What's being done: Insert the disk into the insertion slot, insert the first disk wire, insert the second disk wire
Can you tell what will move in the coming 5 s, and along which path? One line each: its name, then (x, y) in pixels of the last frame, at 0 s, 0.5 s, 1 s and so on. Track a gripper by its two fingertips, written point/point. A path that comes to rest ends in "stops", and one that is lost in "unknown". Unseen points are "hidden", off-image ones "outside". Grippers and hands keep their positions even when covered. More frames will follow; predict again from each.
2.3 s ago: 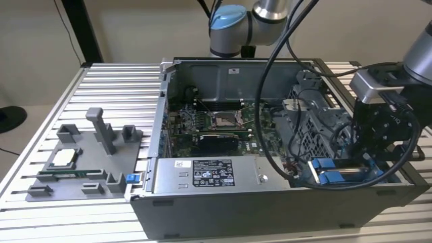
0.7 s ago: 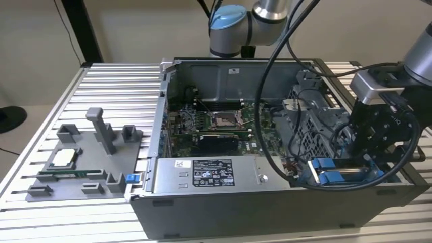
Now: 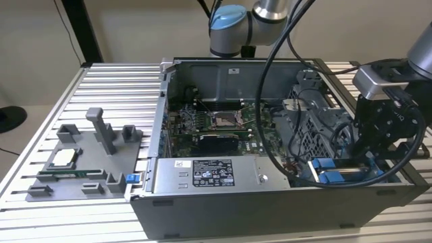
blue disk wire: (355, 152) (357, 148) (359, 145) stops
gripper: (358, 155)/(358, 155) (357, 147)/(364, 158) (355, 125)/(383, 164) (358, 120)/(388, 160) (358, 120)/(388, 159) (363, 120)/(393, 159) (369, 119)/(401, 159) (374, 119)/(407, 158) (374, 119)/(406, 158) (370, 117)/(401, 154) (369, 117)/(399, 155)

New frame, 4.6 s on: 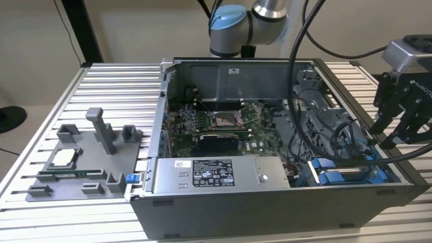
gripper: (370, 116)/(400, 154) (371, 124)/(393, 151) (378, 140)/(378, 140) (376, 140)/(376, 140) (375, 140)/(375, 140) (366, 118)/(396, 155) stops

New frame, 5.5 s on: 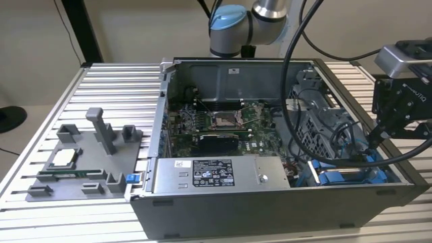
gripper: (373, 139)/(373, 139) (373, 139)/(373, 139) (364, 117)/(393, 155) (366, 118)/(395, 155) (367, 118)/(396, 156) (367, 119)/(396, 157) (366, 119)/(395, 157) (365, 119)/(394, 157) (373, 141)/(373, 141) stops

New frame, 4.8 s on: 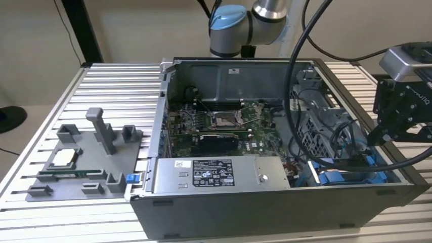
black disk wire: (345, 131) (347, 128) (350, 124) (352, 121) (350, 120) (349, 120) (347, 119) (344, 119) (341, 119) (338, 119) (337, 120)
gripper: (374, 140)/(374, 140) (377, 135)/(377, 135) (381, 130)/(381, 130) (383, 126)/(383, 126) (383, 125)/(383, 125) (382, 123)/(382, 123) (378, 124)/(378, 124) (372, 125)/(372, 125) (366, 126)/(366, 126) (361, 127)/(361, 127) (358, 129)/(358, 129)

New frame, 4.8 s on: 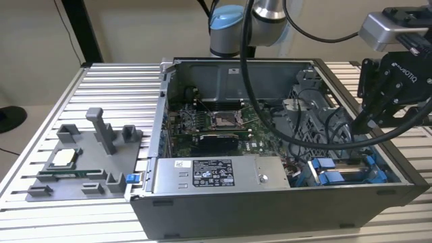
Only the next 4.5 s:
black disk wire: (337, 119) (337, 120) (336, 120) (336, 120) (335, 122) (335, 124) (334, 126) (334, 129) (333, 131) (333, 133)
gripper: (359, 128)/(359, 128) (357, 129)/(357, 129) (357, 129)/(357, 129) (357, 129)/(357, 129) (357, 131)/(357, 131) (355, 135)/(355, 135) (354, 138)/(354, 138) (353, 141)/(353, 141) (351, 144)/(351, 144) (350, 146)/(350, 146)

